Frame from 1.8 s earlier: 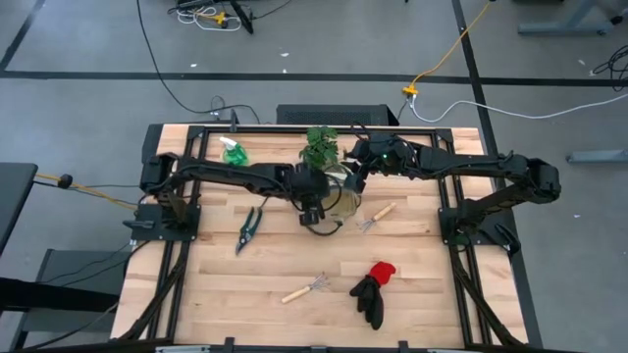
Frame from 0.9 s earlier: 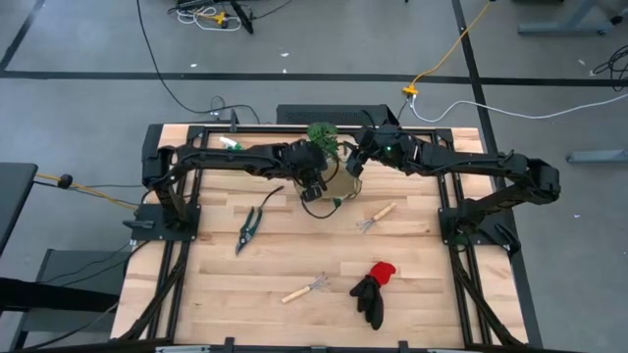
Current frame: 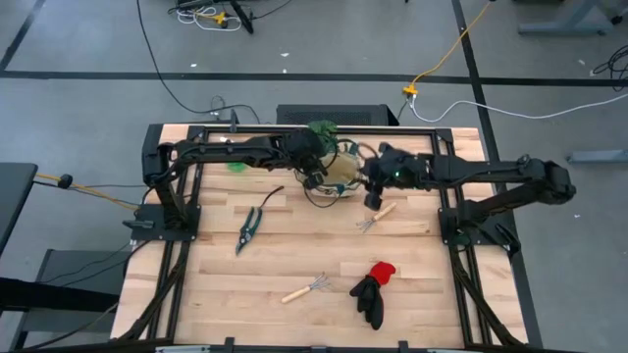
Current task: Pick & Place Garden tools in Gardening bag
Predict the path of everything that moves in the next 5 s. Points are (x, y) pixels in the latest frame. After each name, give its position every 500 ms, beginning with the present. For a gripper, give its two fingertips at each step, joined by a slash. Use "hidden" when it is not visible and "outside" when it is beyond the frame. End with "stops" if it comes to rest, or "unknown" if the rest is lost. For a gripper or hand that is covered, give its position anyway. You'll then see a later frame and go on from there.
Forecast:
wooden-handled hand rake: (378, 217) (378, 217) (378, 217) (378, 217) (378, 217) (378, 217) (378, 217) (378, 216) (369, 218) (359, 206) (347, 183)
robot's left gripper: (319, 157)/(320, 160) (312, 155)/(313, 159) (306, 166)/(307, 170) (306, 174)/(307, 178) stops
robot's right gripper: (355, 180)/(358, 172) (375, 208)/(376, 198) (384, 218)/(383, 207) (383, 221)/(381, 211) (381, 218)/(379, 208) (380, 220)/(379, 211) (381, 220)/(379, 213) (381, 221)/(380, 218) (367, 226)/(367, 223) (348, 211)/(348, 208) (340, 182)/(340, 179)

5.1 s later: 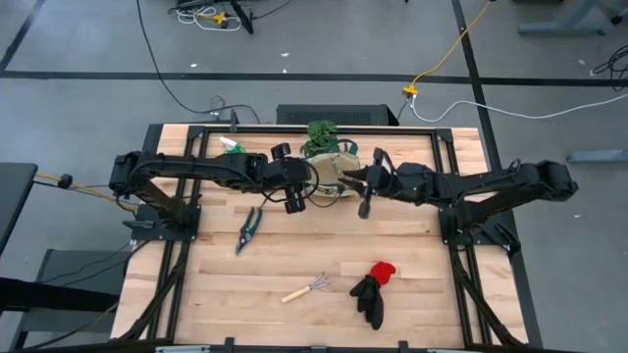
wooden-handled hand rake: (344, 177) (337, 163) (334, 162) (336, 165) (337, 167) (338, 168) hidden hidden hidden hidden hidden
robot's left gripper: (306, 174)/(307, 178) (306, 175)/(307, 178) (306, 174)/(307, 178) (307, 174)/(308, 178) (307, 174)/(308, 178) (307, 174)/(308, 178) (307, 174)/(308, 178) (307, 174)/(308, 178) (301, 176)/(302, 180) (262, 189)/(264, 192) (244, 211)/(247, 214)
robot's right gripper: (339, 177)/(340, 174) (333, 163)/(335, 160) (330, 164)/(331, 162) (333, 167)/(334, 165) (336, 170)/(337, 167) (336, 171)/(337, 168) (335, 174)/(337, 167) (333, 172)/(335, 165) (332, 184)/(333, 176) (332, 193)/(333, 184) (332, 193)/(333, 185)

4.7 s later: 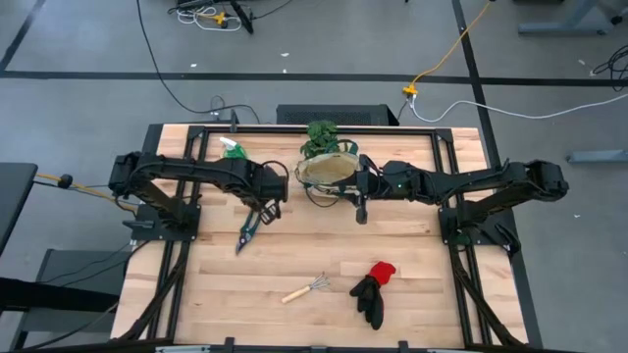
green pruning shears: (248, 229) (248, 229) (248, 229) (248, 229) (248, 229) (248, 229) (248, 229) (248, 229) (249, 227) (253, 216) (264, 201)
robot's left gripper: (258, 198)/(260, 201) (248, 213)/(252, 217) (248, 216)/(257, 223) (256, 216)/(267, 225) (257, 218)/(267, 227) (255, 220)/(265, 229) (255, 221)/(265, 230) (258, 223)/(265, 229) (260, 225)/(262, 227) (259, 217)/(261, 220) (271, 192)/(273, 195)

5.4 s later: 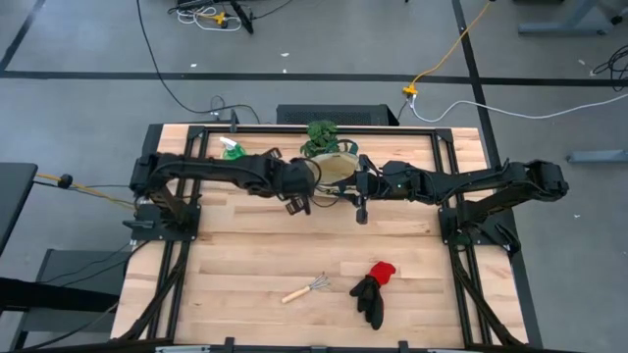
green pruning shears: (279, 186) hidden hidden hidden hidden hidden (333, 176) (335, 176) stops
robot's left gripper: (292, 177)/(294, 180) (310, 166)/(311, 169) (328, 155)/(330, 159) (338, 160)/(339, 164) (333, 163)/(334, 166) (332, 162)/(334, 166) (333, 160)/(336, 166) (333, 158)/(336, 166) (322, 170)/(325, 178) (313, 200)/(315, 208) (305, 221)/(307, 230)

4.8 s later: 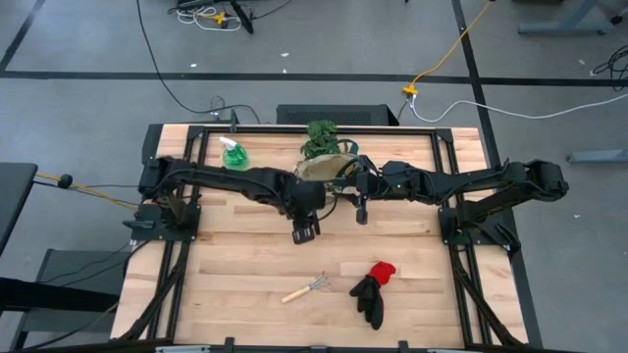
robot's left gripper: (309, 213)/(312, 221) (302, 238)/(304, 247) (295, 266)/(298, 275) (294, 282)/(297, 291) (294, 288)/(298, 297) (292, 288)/(296, 296) (294, 290)/(298, 298) (294, 291)/(297, 298) (295, 291)/(296, 296) (292, 283)/(294, 288) (282, 263)/(284, 267)

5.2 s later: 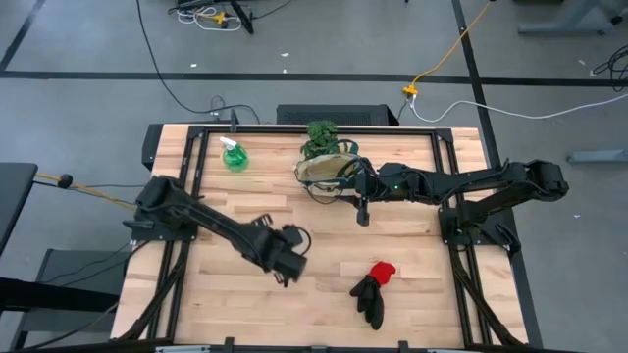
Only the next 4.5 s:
wooden-handled hand cultivator: hidden (286, 195) (295, 175) (308, 152) (314, 151) (316, 158) (318, 164) hidden hidden hidden
robot's left gripper: (280, 245)/(282, 250) (280, 202)/(282, 207) (286, 174)/(288, 178) (302, 152)/(304, 156) (312, 153)/(314, 157) (316, 158)/(317, 162) (317, 165)/(318, 169) stops
robot's right gripper: (335, 196)/(335, 188) (335, 197)/(336, 189) (335, 197)/(336, 189) (335, 197)/(336, 189) (335, 197)/(336, 189) (334, 196)/(335, 188) (334, 196)/(335, 188) (334, 196)/(335, 188) (335, 197)/(336, 189) (344, 237)/(341, 229)

